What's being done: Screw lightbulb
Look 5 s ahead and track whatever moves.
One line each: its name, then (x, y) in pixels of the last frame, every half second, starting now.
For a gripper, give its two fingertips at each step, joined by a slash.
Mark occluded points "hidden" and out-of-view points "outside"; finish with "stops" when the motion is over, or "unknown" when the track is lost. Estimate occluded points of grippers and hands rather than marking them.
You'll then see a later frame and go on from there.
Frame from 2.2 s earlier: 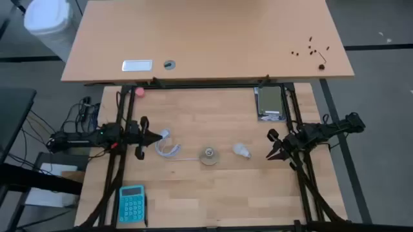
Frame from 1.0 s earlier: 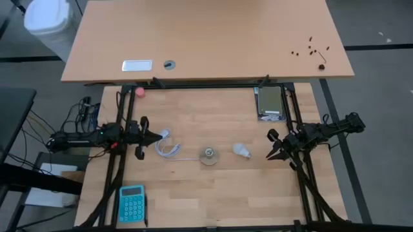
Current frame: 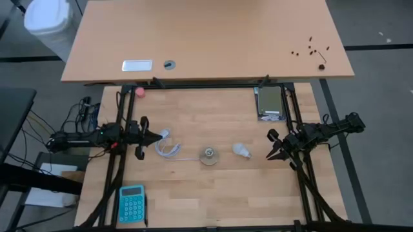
robot's left gripper: (163, 138)/(163, 139) (163, 138)/(163, 139) (163, 138)/(163, 139) (163, 137)/(163, 138) (161, 130)/(161, 131) (164, 124)/(164, 125) (168, 122)/(168, 123) (170, 121)/(170, 122) (172, 119)/(173, 122) stops
robot's right gripper: (268, 160)/(266, 158) (268, 160)/(266, 158) (268, 159)/(267, 157) (271, 152)/(270, 150) (265, 133)/(265, 131) (262, 134)/(262, 132) (250, 138)/(250, 136) (242, 136)/(242, 135) (244, 149)/(245, 142) (243, 152)/(247, 143) (241, 158)/(246, 148)

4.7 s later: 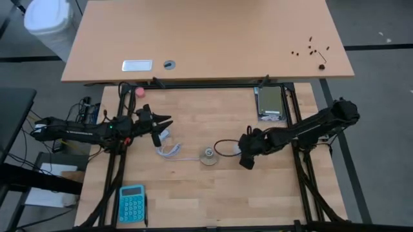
white lightbulb: (241, 151) (241, 151) (239, 150) (237, 149) (229, 144) (213, 144) (208, 145) stops
robot's left gripper: (172, 117)/(173, 121) (172, 117)/(173, 122) (172, 119)/(173, 123) (172, 119)/(173, 123) (172, 119)/(173, 123) (175, 123)/(176, 128) (186, 125)/(186, 130) (194, 132)/(195, 137) (201, 136)/(202, 141) stops
robot's right gripper: (242, 156)/(246, 146) (241, 158)/(245, 148) (239, 155)/(241, 149) (239, 154)/(241, 149) (231, 150)/(233, 144) (212, 148)/(213, 142) (203, 152)/(205, 145) (208, 151)/(209, 145) stops

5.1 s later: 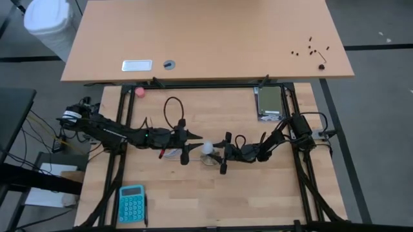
white lightbulb: (208, 148) (207, 148) (207, 148) (205, 148) (197, 148) (188, 148) (185, 147) (185, 147) (185, 147) (185, 148) (185, 144)
robot's left gripper: (203, 138)/(204, 144) (203, 138)/(204, 144) (201, 138)/(202, 144) (199, 137)/(200, 143) (198, 135)/(199, 141) (184, 128)/(185, 134) (183, 130)/(184, 135) (174, 121)/(176, 126) (164, 114)/(166, 120) (157, 106)/(160, 111) (157, 106)/(160, 111)
robot's right gripper: (206, 154)/(208, 145) (207, 154)/(208, 145) (206, 154)/(208, 144) (206, 153)/(208, 144) (207, 152)/(208, 143) (205, 144)/(208, 135) (193, 148)/(194, 139) (190, 153)/(192, 142) (188, 156)/(190, 145) (189, 154)/(191, 143) (191, 153)/(192, 146)

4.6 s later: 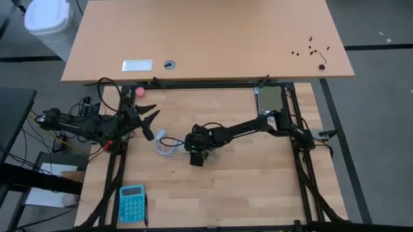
white lightbulb: (185, 148) (185, 143) (185, 139) (197, 139) (205, 143) (207, 144) (207, 145) stops
robot's left gripper: (157, 106)/(160, 110) (157, 106)/(160, 111) (157, 106)/(161, 111) (175, 121)/(177, 127) (188, 130)/(189, 137) (201, 131)/(202, 137) (205, 135)/(206, 141) (206, 137)/(206, 143) (205, 138)/(205, 144) stops
robot's right gripper: (191, 154)/(192, 144) (191, 153)/(191, 147) (189, 145)/(190, 139) (197, 146)/(198, 140) (206, 149)/(208, 143) (209, 149)/(210, 144) (206, 152)/(208, 146) stops

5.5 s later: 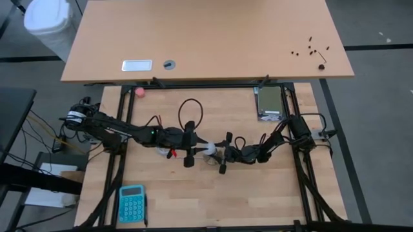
robot's left gripper: (208, 143)/(208, 148) (210, 142)/(210, 148) (212, 141)/(212, 147) (212, 140)/(211, 146) (211, 143)/(210, 149) (215, 145)/(214, 151) (215, 146)/(214, 152) (215, 147)/(214, 153) (216, 146)/(215, 152) stops

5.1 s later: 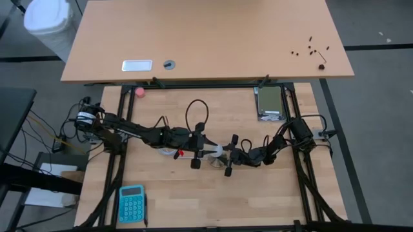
white lightbulb: (217, 151) (217, 150) (217, 149) (224, 152) (225, 153) (219, 150) (214, 148) (212, 148) (213, 148) (214, 148) (216, 151)
robot's left gripper: (217, 145)/(217, 151) (218, 143)/(217, 151) (213, 140)/(212, 148) (205, 148)/(205, 155) (210, 153)/(210, 160) (210, 152)/(211, 159) (208, 151)/(208, 157) (206, 146)/(206, 153) (206, 140)/(207, 147) stops
robot's right gripper: (212, 154)/(214, 148) (212, 154)/(214, 148) (212, 152)/(214, 146) (222, 158)/(224, 152) (223, 156)/(225, 150) (217, 154)/(219, 148) (211, 152)/(212, 146) (209, 152)/(211, 146) (208, 152)/(209, 146) (208, 153)/(209, 145) (208, 160)/(209, 147)

